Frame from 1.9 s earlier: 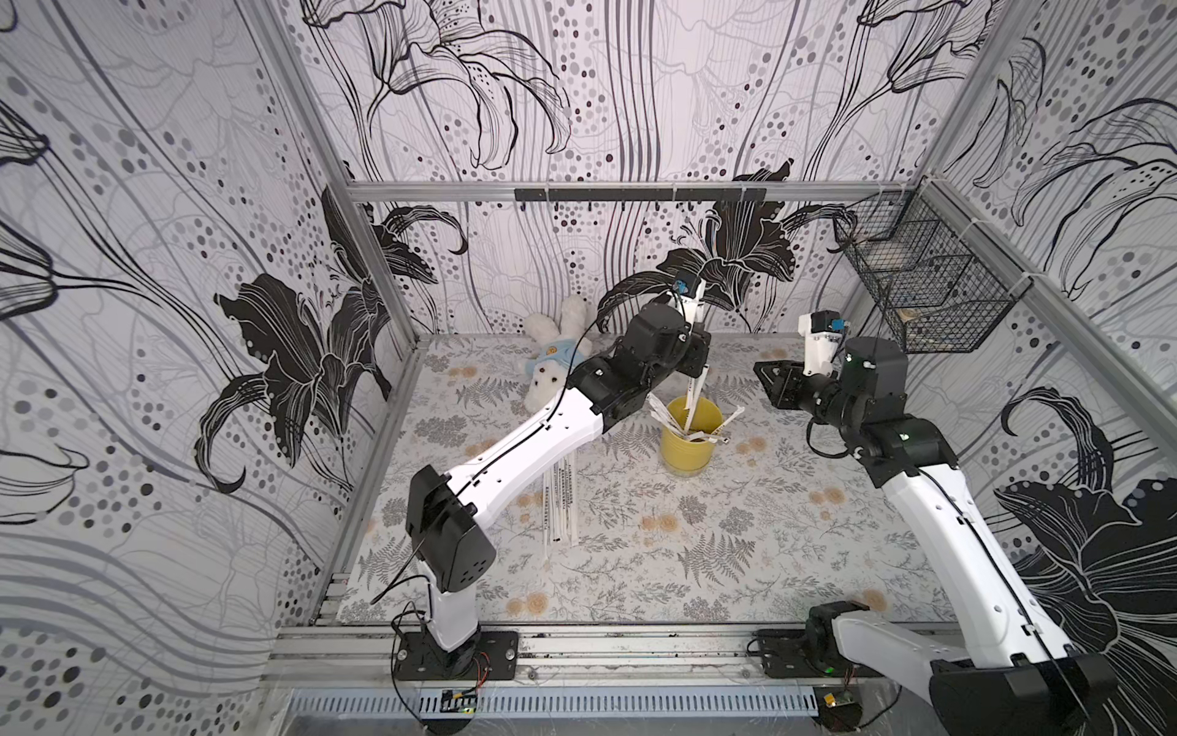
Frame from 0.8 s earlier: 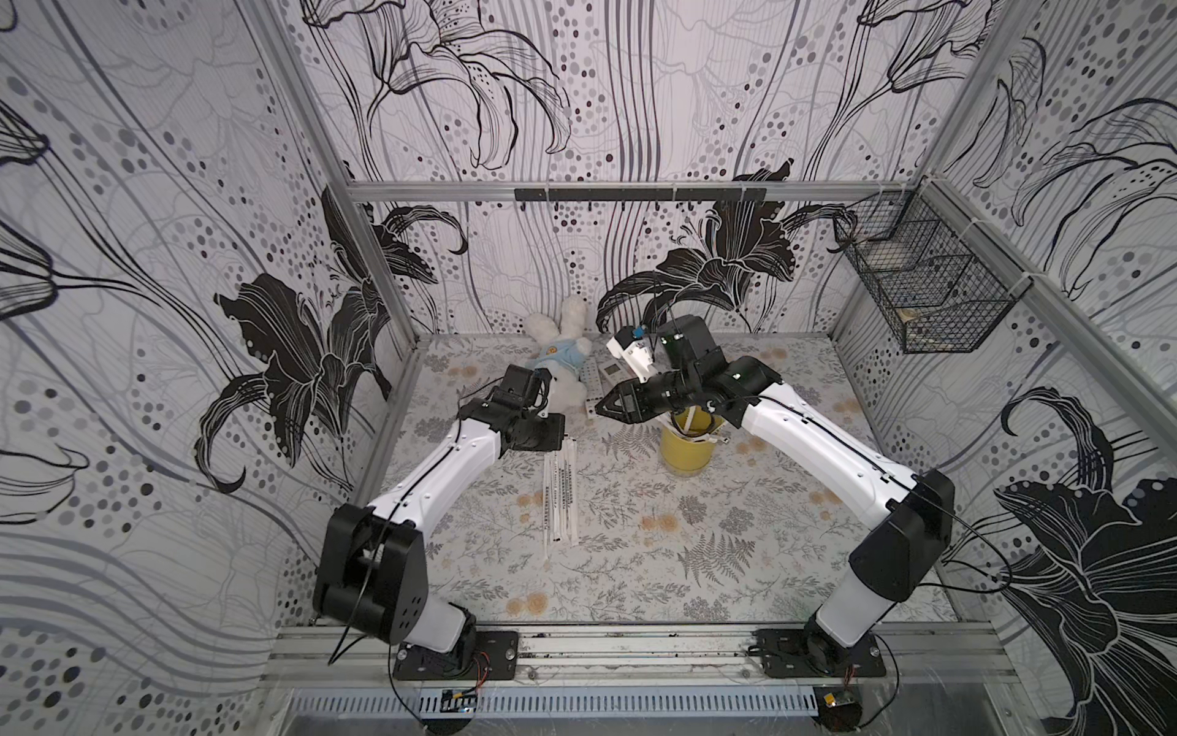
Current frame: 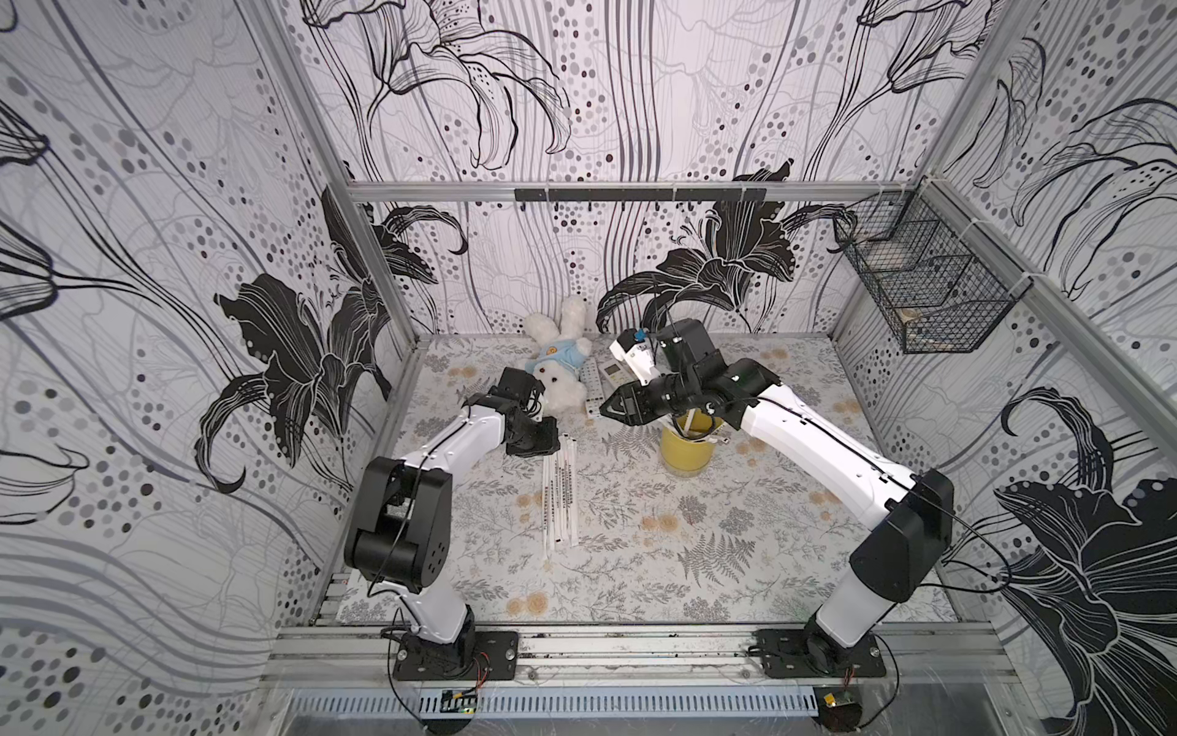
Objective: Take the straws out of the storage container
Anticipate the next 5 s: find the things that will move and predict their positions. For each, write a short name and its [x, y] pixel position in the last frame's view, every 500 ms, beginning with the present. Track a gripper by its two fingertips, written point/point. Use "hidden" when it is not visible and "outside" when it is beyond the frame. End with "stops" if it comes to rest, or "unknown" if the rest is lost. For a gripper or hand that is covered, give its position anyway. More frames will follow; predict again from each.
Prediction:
white wrapped straw: [691, 418] [691, 418] [691, 418] [691, 418] [693, 418] [699, 386] [679, 329] [592, 418] [571, 464] [559, 495] [559, 497]
robot's left gripper: [550, 447]/[559, 446] [559, 415]/[570, 415] [648, 402]/[660, 410] [658, 397]/[670, 406] [655, 394]/[668, 403] [652, 390]/[665, 399] [638, 393]/[650, 400] [573, 426]/[587, 431] [536, 474]/[549, 475] stops
robot's right gripper: [601, 410]/[612, 405] [669, 376]/[682, 374] [696, 372]/[710, 372] [692, 380]/[702, 380] [696, 380]/[699, 380] [713, 330]/[715, 330] [694, 278]/[694, 278] [587, 363]/[587, 363] [552, 425]/[553, 425] [552, 443]/[553, 443] [553, 444]/[560, 445]

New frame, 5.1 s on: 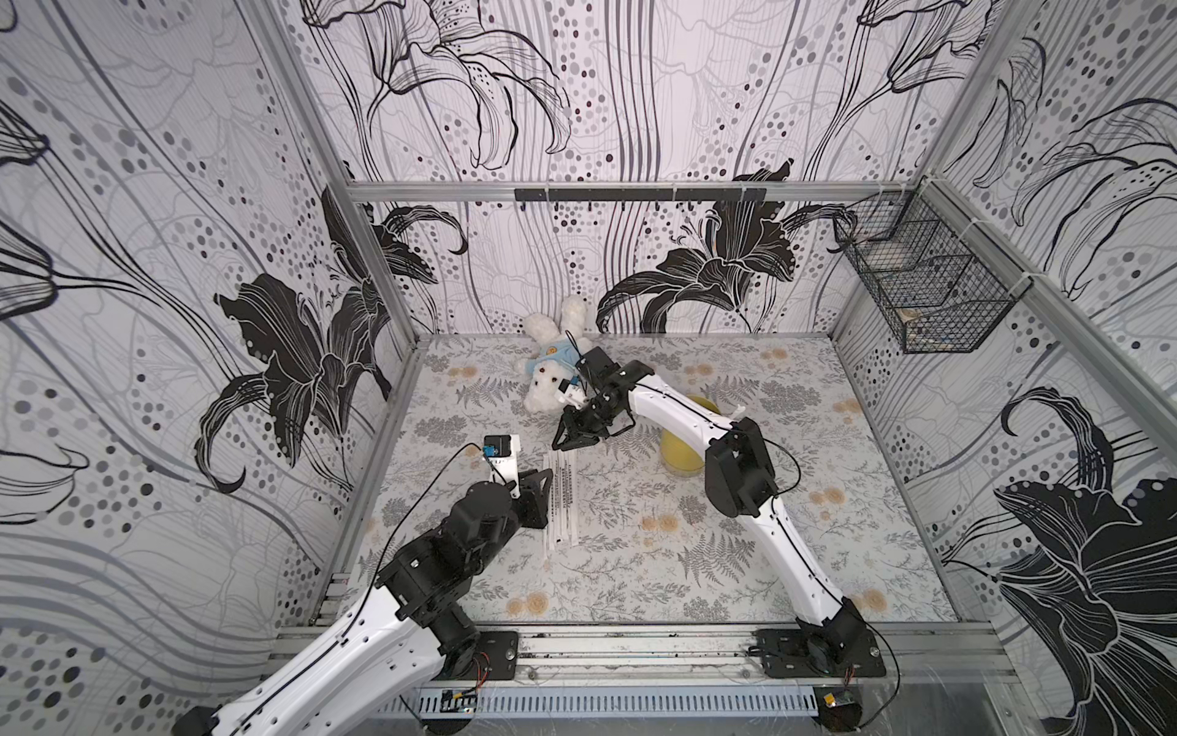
white wrapped straw: [715, 431] [715, 431] [715, 431] [715, 431] [715, 431] [715, 431] [705, 432] [695, 430] [684, 428] [667, 422] [634, 427]
robot's left gripper: [541, 475]/[555, 476] [541, 474]/[554, 475] [591, 432]/[607, 440] [670, 429]/[684, 446] [692, 424]/[703, 442] [698, 428]/[702, 434] [699, 424]/[700, 425] [699, 404]/[700, 405] [686, 394]/[687, 396] [665, 391]/[666, 392] [629, 411]/[630, 412]
robot's right gripper: [553, 444]/[561, 445] [554, 434]/[562, 434] [631, 336]/[640, 334] [694, 400]/[708, 398] [712, 412]/[726, 409] [719, 431]/[732, 428] [723, 416]/[736, 413] [713, 401]/[726, 397] [718, 405]/[729, 403] [722, 418]/[729, 415] [680, 444]/[686, 440]

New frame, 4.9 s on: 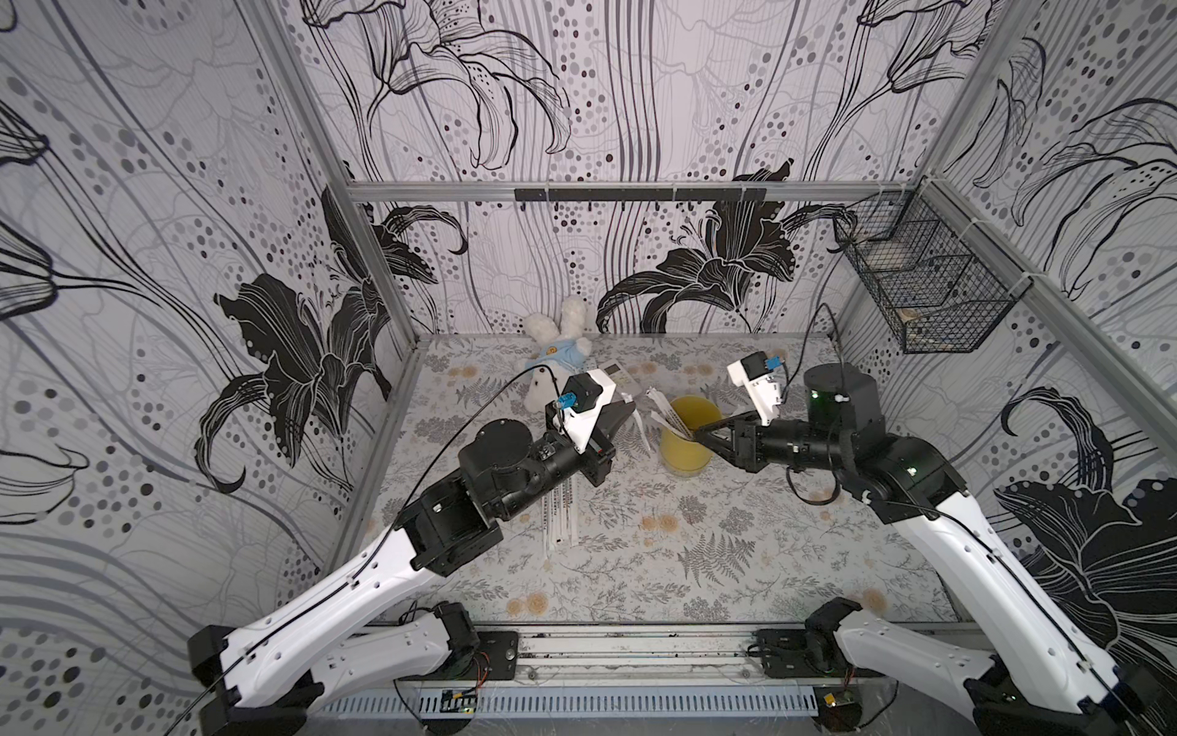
white wrapped straw: [640, 425] [597, 442] [559, 484] [554, 496] [549, 502] [547, 502] stops
robot's left gripper: [634, 408]/[635, 409] [595, 430]/[596, 431] [568, 429]/[569, 429] [567, 448]/[568, 448] [561, 446]/[561, 446] [555, 442]/[561, 441] [551, 425]/[562, 424] [614, 426]/[630, 439] [639, 455]/[652, 474] [648, 459]/[660, 479] [650, 464]/[661, 483]
robot's right gripper: [695, 437]/[701, 433] [642, 444]/[647, 440] [613, 451]/[619, 446] [600, 464]/[605, 461] [607, 454]/[612, 451] [611, 450]/[616, 447] [618, 440]/[626, 434] [663, 419]/[673, 410] [679, 440]/[692, 427] [673, 439]/[685, 427] [675, 427]/[678, 425]

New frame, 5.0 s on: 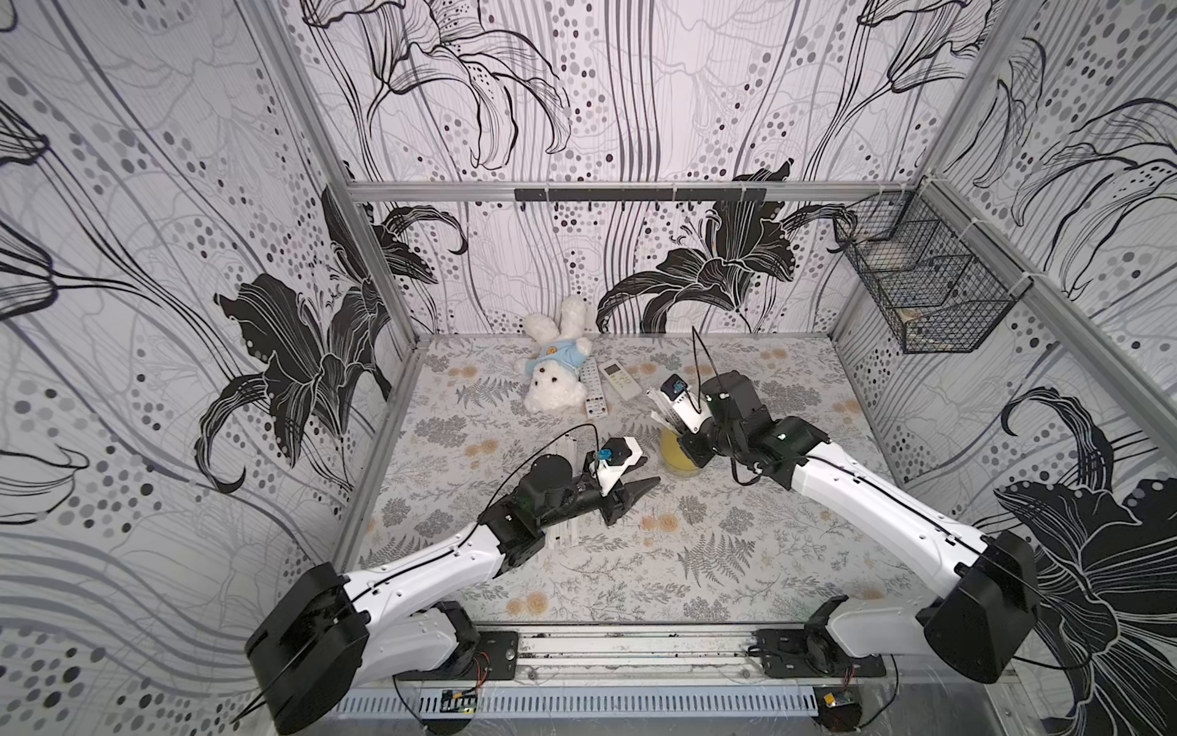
white wrapped straw: [671, 423] [671, 423] [671, 422] [670, 412] [674, 378] [621, 419] [574, 477] [569, 490] stops
robot's left gripper: [650, 464]/[661, 483] [647, 467]/[658, 486] [645, 467]/[656, 487] [645, 467]/[656, 486] [639, 446]/[652, 463] [586, 455]/[605, 463] [550, 488]/[571, 490] [540, 490]/[560, 489] [546, 488]/[564, 487] stops
robot's right gripper: [675, 426]/[677, 424] [664, 428]/[677, 414] [668, 420]/[668, 420] [677, 404]/[677, 404] [695, 348]/[695, 348] [626, 382]/[626, 382] [574, 422]/[574, 422] [565, 436]/[565, 436] [565, 442]/[570, 443] [562, 440]/[570, 441] [554, 438]/[563, 439]

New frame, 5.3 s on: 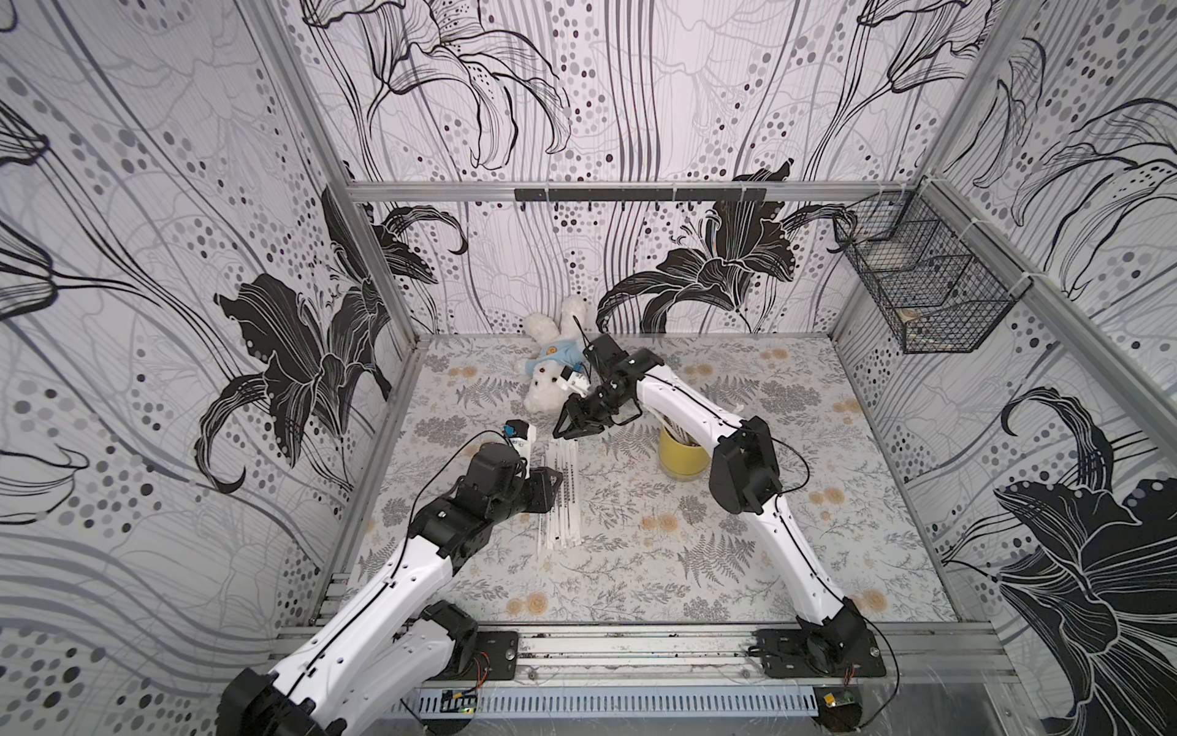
white wrapped straw: hidden [715, 434] [715, 434] [715, 434] [715, 434] [710, 434] [700, 432] [677, 427] [631, 439] [570, 472] [541, 499]
robot's left gripper: [549, 479]/[564, 479] [585, 460]/[600, 466] [664, 450]/[677, 470] [691, 438]/[701, 457] [702, 436]/[707, 447] [703, 441]/[704, 442] [699, 428]/[700, 429] [675, 410]/[676, 412] [641, 422]/[642, 423] [577, 442]/[578, 442] [561, 459]/[562, 459]
robot's right gripper: [555, 432]/[564, 432] [603, 359]/[611, 356] [669, 399]/[677, 396] [697, 408]/[709, 404] [719, 418]/[733, 415] [723, 418]/[735, 415] [723, 415]/[735, 411] [704, 408]/[716, 401] [671, 434]/[676, 422] [628, 463]/[632, 451] [617, 468]/[621, 459]

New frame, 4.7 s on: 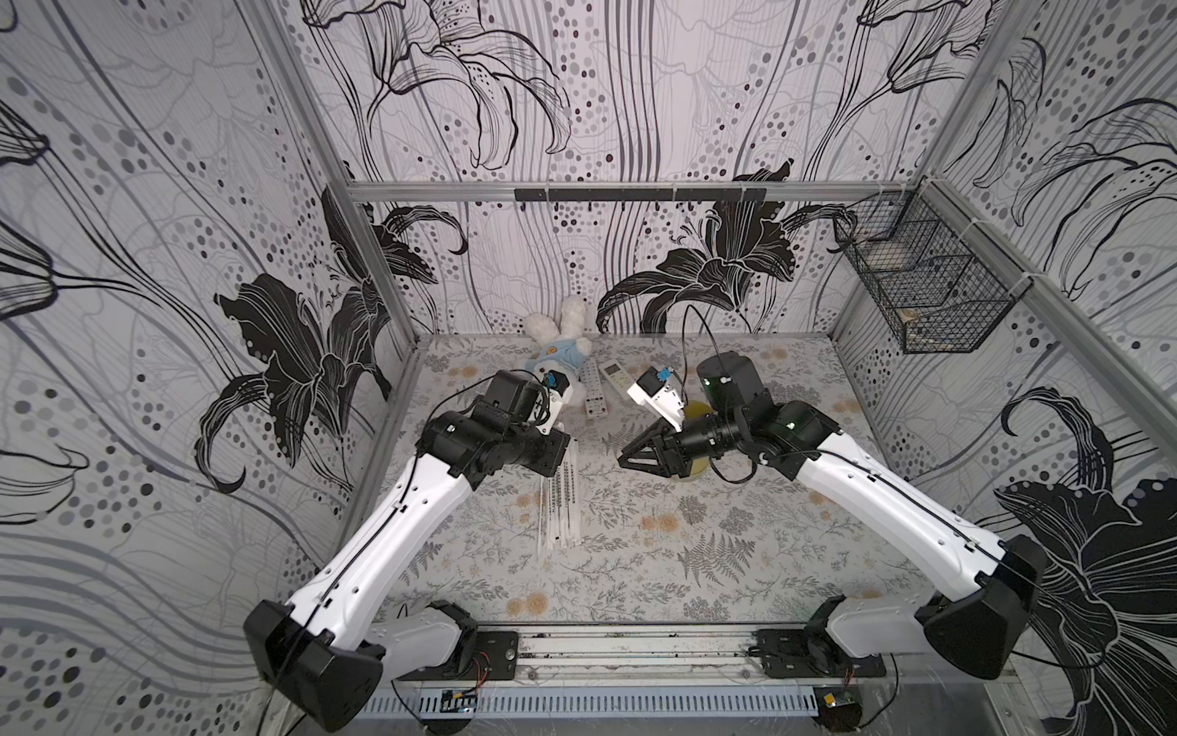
white wrapped straw: [546, 486] [540, 502] stops
white wrapped straw: hidden hidden hidden hidden [673, 420] [673, 420] [673, 420] [673, 420] [682, 420] [703, 412] [707, 403]
robot's left gripper: [563, 449]/[564, 449] [563, 465]/[564, 465] [551, 451]/[563, 452] [551, 435]/[562, 437] [609, 436]/[621, 445] [632, 455]/[642, 466] [636, 453]/[646, 466] [636, 455]/[646, 469] [640, 460]/[650, 474] [647, 444]/[658, 459] [632, 442]/[645, 456]
robot's right gripper: [620, 464]/[624, 454] [615, 470]/[619, 461] [613, 472]/[617, 463] [616, 464]/[622, 454] [654, 417]/[665, 410] [663, 419]/[676, 410] [651, 414]/[660, 407] [654, 404]/[654, 404] [672, 387]/[672, 387] [696, 371]/[696, 371] [710, 364]/[710, 364]

